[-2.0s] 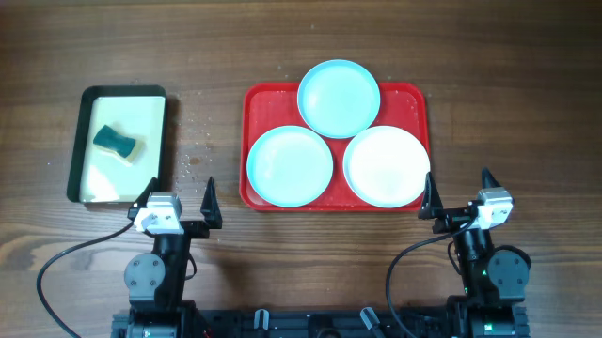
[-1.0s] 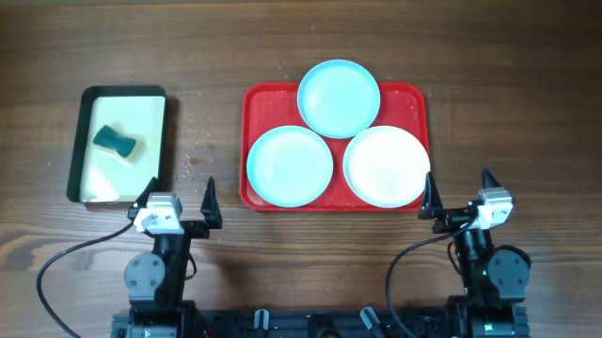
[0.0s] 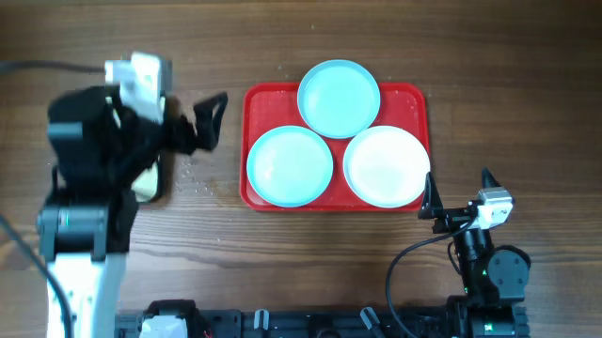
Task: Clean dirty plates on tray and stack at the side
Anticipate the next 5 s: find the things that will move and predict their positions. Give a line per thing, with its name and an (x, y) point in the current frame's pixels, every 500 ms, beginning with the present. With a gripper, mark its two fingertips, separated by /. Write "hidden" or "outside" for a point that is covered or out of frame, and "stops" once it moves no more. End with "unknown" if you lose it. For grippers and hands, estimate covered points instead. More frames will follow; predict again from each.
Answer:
green and yellow sponge: hidden (117, 144) (119, 144) (118, 145) (117, 141) (117, 140) (118, 140) (116, 131) (103, 111) (101, 95) (121, 116)
robot's left gripper: (168, 86)/(223, 100) (89, 110)/(124, 74) (101, 157)/(126, 128) (105, 158)/(132, 127) (128, 153)/(143, 131) (112, 140)/(119, 131) (134, 141)/(134, 141) (129, 134)/(129, 134) (94, 96)/(94, 96) (87, 79)/(87, 79) (112, 95)/(112, 95)

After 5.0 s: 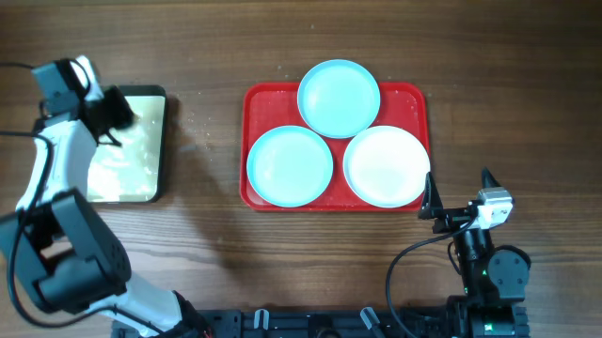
green and yellow sponge: (122, 117) (122, 137) (110, 101) (231, 124) (288, 175) (287, 171) (287, 172) (292, 171) (288, 171) (284, 172) (280, 172)
robot's left gripper: (119, 106)/(120, 106) (122, 128)/(122, 128) (82, 77)/(82, 77) (261, 129)/(261, 129) (284, 170)/(305, 166) (201, 127)/(238, 101) (197, 141)/(234, 116) (223, 147)/(263, 130) (226, 147)/(258, 134) (268, 160)/(288, 155) (274, 170)/(295, 166)
robot's right gripper: (429, 173)/(481, 169) (429, 173)/(481, 169) (429, 173)/(481, 169) (429, 173)/(481, 169) (430, 171)/(481, 166) (401, 138)/(442, 132) (317, 153)/(328, 152) (313, 133)/(330, 131) (332, 147)/(336, 146) (326, 151)/(326, 151) (318, 165)/(326, 164)

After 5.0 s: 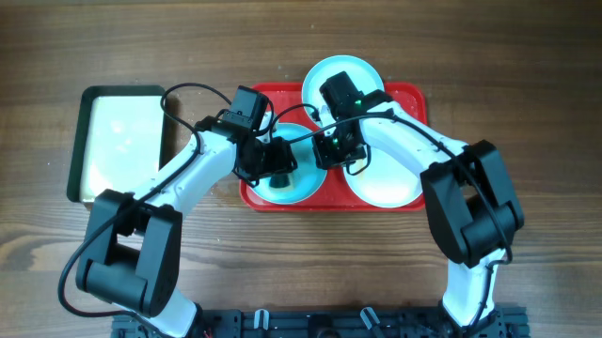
green and yellow sponge: (280, 172) (280, 173) (271, 158) (267, 152) (214, 118) (158, 128) (149, 133) stops
light blue plate: (286, 163) (284, 166) (285, 167) (284, 168) (286, 165) (282, 129) (277, 96) (368, 81) (482, 70) (482, 98) (482, 109)
robot's left gripper: (274, 170)/(295, 166) (278, 169)/(283, 168) (260, 159)/(260, 159) (286, 150)/(286, 150) (221, 107)/(221, 107) (136, 126)/(136, 126) stops
robot's right gripper: (318, 165)/(326, 164) (321, 167)/(322, 167) (325, 171)/(325, 171) (326, 172)/(327, 172) (326, 167)/(326, 167) (320, 103)/(321, 103) (282, 73)/(282, 72) (292, 106)/(293, 105) (531, 76)/(532, 76) (489, 83)/(507, 93) (369, 87)/(390, 87)

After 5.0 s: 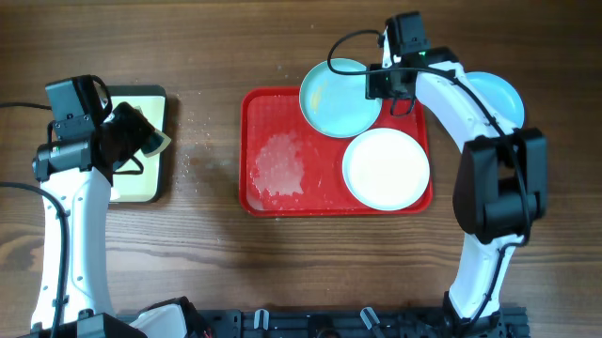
green and yellow sponge: (150, 135) (152, 134) (215, 129) (272, 150) hidden (285, 145) hidden (164, 131) (161, 132) (157, 133) (155, 133)
mint green plate: (340, 98) (328, 100) (293, 148) (289, 151) (284, 154) (284, 152) (281, 142) (294, 107) (371, 103) (448, 99) (490, 101)
robot's left gripper: (140, 128)/(140, 128) (142, 127)/(142, 126) (204, 121)/(204, 121) (283, 150)/(283, 150) (239, 146)/(239, 146) (281, 145)/(281, 145) (216, 116)/(216, 116) (140, 121)/(140, 121) stops
robot's right gripper: (369, 87)/(390, 87) (366, 99)/(366, 99) (332, 137)/(332, 137) (324, 139)/(324, 139) (318, 143)/(318, 143) (323, 140)/(323, 140) (321, 137)/(321, 137) (307, 80)/(308, 80) (292, 53)/(292, 52) (528, 67)/(529, 67) (516, 95)/(536, 109)

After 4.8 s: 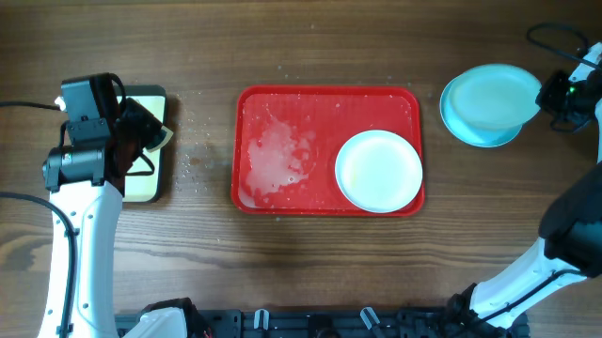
green and yellow sponge: (155, 133) (155, 133) (155, 133) (155, 133) (155, 133) (160, 132) (268, 137) (275, 138) (282, 139) hidden hidden
mint green plate: (495, 97) (484, 107) stops
white plate: (378, 171) (378, 171) (378, 171) (378, 171) (368, 171) (358, 159) (321, 150) (321, 153) (322, 156) (322, 160) (323, 164)
robot's left gripper: (139, 122)/(139, 122) (139, 123)/(140, 122) (138, 123)/(140, 121) (138, 123)/(140, 121) (139, 123)/(140, 121) (145, 121)/(145, 121) (268, 133)/(268, 133) (316, 146)/(316, 145) (270, 126)/(270, 126) (311, 153)/(311, 153) (256, 116)/(256, 116)
robot's right gripper: (540, 99)/(544, 102) (466, 104)/(478, 108) (401, 153)/(430, 152) (413, 168)/(424, 168) (404, 169)/(409, 170) (397, 163)/(398, 163) (360, 150)/(360, 150) (362, 155)/(362, 155) (360, 158)/(361, 158) stops

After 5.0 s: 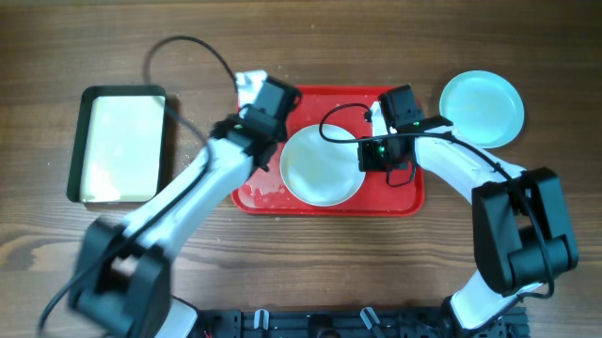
white plate: (323, 164) (324, 138) (326, 112) (314, 76) (307, 87) (388, 82) (473, 80) (492, 98) (483, 109) stops
robot's left gripper: (256, 116)/(256, 116) (134, 116)/(134, 116) (102, 146)/(111, 134) (110, 141)/(132, 105) (117, 139)/(138, 103) stops
robot's right gripper: (362, 161)/(362, 161) (358, 97)/(359, 97) (354, 87)/(354, 87) (326, 55)/(326, 54) (316, 67)/(317, 66) (402, 73)/(403, 72) (564, 99)/(565, 99) (521, 106)/(534, 117) (521, 112)/(548, 134) (494, 155)/(529, 188) (472, 140)/(509, 164)

